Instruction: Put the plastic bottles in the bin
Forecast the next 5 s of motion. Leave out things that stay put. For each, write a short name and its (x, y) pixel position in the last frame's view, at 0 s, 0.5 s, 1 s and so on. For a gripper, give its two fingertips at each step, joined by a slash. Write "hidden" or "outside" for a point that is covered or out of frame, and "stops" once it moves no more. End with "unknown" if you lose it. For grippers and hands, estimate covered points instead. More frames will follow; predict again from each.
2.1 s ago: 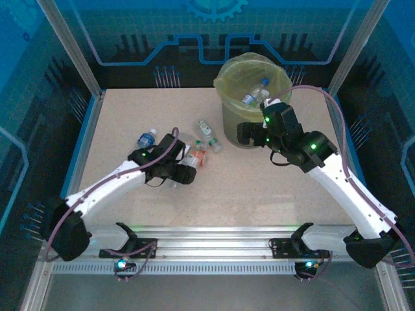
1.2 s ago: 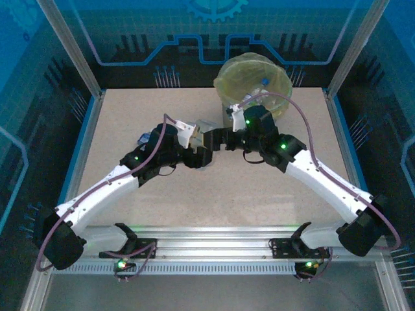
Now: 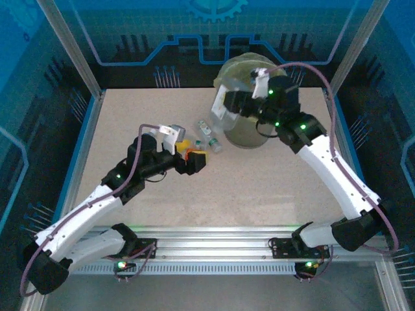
clear bottle with white label: (228, 105) (246, 79) (248, 75) (242, 86) stops
bottle with blue label: (144, 144) (144, 144) (144, 144) (144, 144) (144, 144) (144, 144) (144, 144) (144, 144) (144, 144) (140, 142) (138, 136)
robot's left gripper: (191, 143)/(208, 154) (186, 145)/(204, 154) (180, 147)/(200, 155) (176, 149)/(197, 155) (172, 150)/(194, 155) (156, 153)/(177, 148) (141, 159)/(160, 149) (134, 144)/(155, 141) (132, 146)/(152, 144) (131, 149)/(149, 147) (130, 142)/(143, 140)
robot's right gripper: (225, 97)/(236, 97) (253, 57)/(265, 61) (247, 64)/(258, 69) (238, 75)/(248, 81) (237, 83)/(255, 92) (253, 80)/(276, 88) (246, 94)/(274, 96) (248, 104)/(276, 105) (249, 104)/(277, 105) (248, 104)/(277, 105) (246, 107)/(274, 108)

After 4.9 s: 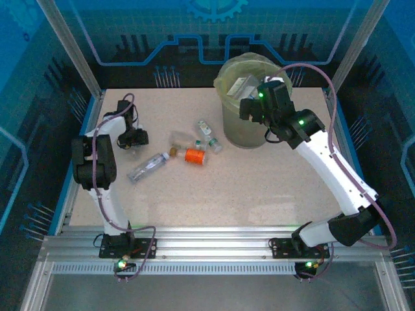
bottle with blue label: (137, 141) (149, 122) (191, 121) (204, 115) (216, 109) (229, 104) (252, 63) (254, 71) (255, 77) stops
robot's left gripper: (130, 145)/(143, 144) (144, 122)/(158, 121) (190, 122)/(200, 125) (208, 129)/(217, 134) (207, 128)/(220, 136) (195, 126)/(210, 134) (181, 128)/(199, 134) (176, 130)/(196, 134) (176, 132)/(196, 136) stops
robot's right gripper: (247, 105)/(275, 107) (238, 110)/(263, 111) (219, 112)/(237, 109) (200, 115)/(213, 111) (204, 112)/(209, 110) (229, 81)/(235, 80) (247, 42)/(255, 40) (255, 57)/(262, 54) (257, 63)/(264, 60) (253, 71)/(272, 59) (249, 71)/(273, 60)

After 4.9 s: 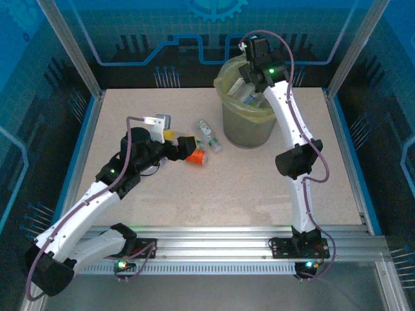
bottle with blue label: (256, 78) (266, 80) stops
slim clear bottle with white cap: (148, 168) (148, 168) (148, 168) (148, 168) (148, 168) (147, 168) (145, 167) (143, 167) (137, 164) (141, 144) (178, 130)
robot's left gripper: (174, 133)/(195, 137) (173, 135)/(193, 138) (169, 137)/(189, 138) (154, 150)/(173, 143) (145, 159)/(167, 153) (142, 156)/(165, 160) (135, 165)/(156, 170) (129, 170)/(150, 173) (132, 169)/(143, 170) (136, 152)/(147, 151) (176, 135)/(184, 136)
robot's right gripper: (251, 70)/(274, 58) (264, 64)/(282, 61) (265, 74)/(272, 73) (254, 77)/(273, 73) (255, 79)/(283, 74) (262, 110)/(291, 109) (267, 116)/(297, 118) (266, 116)/(296, 118) (264, 117)/(293, 119) (252, 117)/(280, 118) (225, 118)/(247, 116)

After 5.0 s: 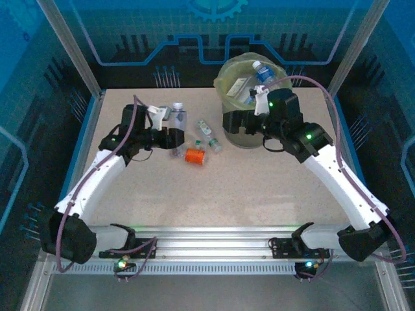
slim clear bottle with white cap: (178, 130) (201, 129) (209, 130) (220, 114) (243, 74) (253, 73) (256, 82) (259, 88) stops
robot's left gripper: (177, 135)/(185, 136) (205, 133)/(211, 136) (211, 135)/(216, 139) (205, 129)/(216, 139) (193, 127)/(208, 136) (189, 130)/(206, 137) (188, 131)/(204, 136) (186, 130)/(202, 135) (177, 133)/(195, 132) (156, 155)/(171, 143) (145, 164)/(160, 149)
robot's right gripper: (225, 118)/(247, 116) (199, 122)/(217, 116) (196, 122)/(209, 117) (206, 109)/(217, 105) (237, 55)/(252, 50) (244, 63)/(258, 57) (247, 76)/(262, 69) (241, 83)/(264, 72) (242, 74)/(269, 66) (210, 120)/(234, 107) (186, 155)/(205, 138)

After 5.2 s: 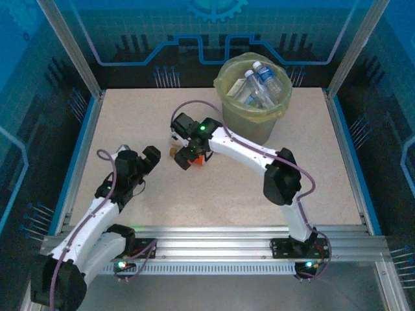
bottle with orange label: (190, 155) (190, 155) (189, 156) (186, 161) (183, 164) (182, 139) (201, 97) (233, 72) (236, 79) (243, 90) (246, 96)
robot's right gripper: (185, 162)/(201, 146) (183, 166)/(197, 149) (186, 166)/(198, 150) (184, 170)/(194, 155) (184, 173)/(192, 162) (182, 165)/(189, 155) (200, 102)/(212, 93) (230, 84)/(242, 79) (230, 87)/(242, 82) (228, 91)/(246, 83) (228, 92)/(251, 85)

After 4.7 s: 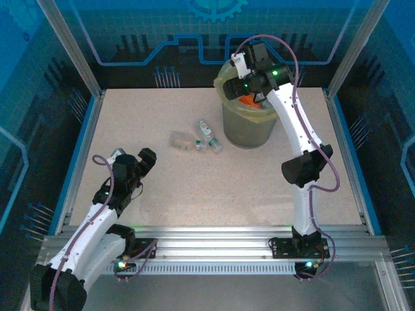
wide clear bottle with green band: (187, 142) (187, 142) (187, 142) (189, 142) (190, 141) (190, 141) (190, 140) (189, 140) (191, 143) (191, 143) (195, 135)
robot's left gripper: (136, 170)/(149, 153) (146, 166)/(159, 150) (167, 152)/(178, 134) (172, 143)/(183, 126) (173, 146)/(185, 129) (175, 146)/(184, 134) (174, 152)/(182, 142) (182, 140)/(189, 131) (184, 141)/(191, 133) (184, 141)/(192, 132) (179, 136)/(190, 122)
robot's right gripper: (228, 91)/(246, 84) (231, 96)/(255, 89) (241, 108)/(267, 104) (247, 127)/(273, 125) (240, 136)/(266, 134) (225, 147)/(251, 140) (211, 157)/(234, 148) (197, 165)/(215, 156) (190, 163)/(204, 156) (194, 161)/(201, 157) (201, 153)/(207, 150)

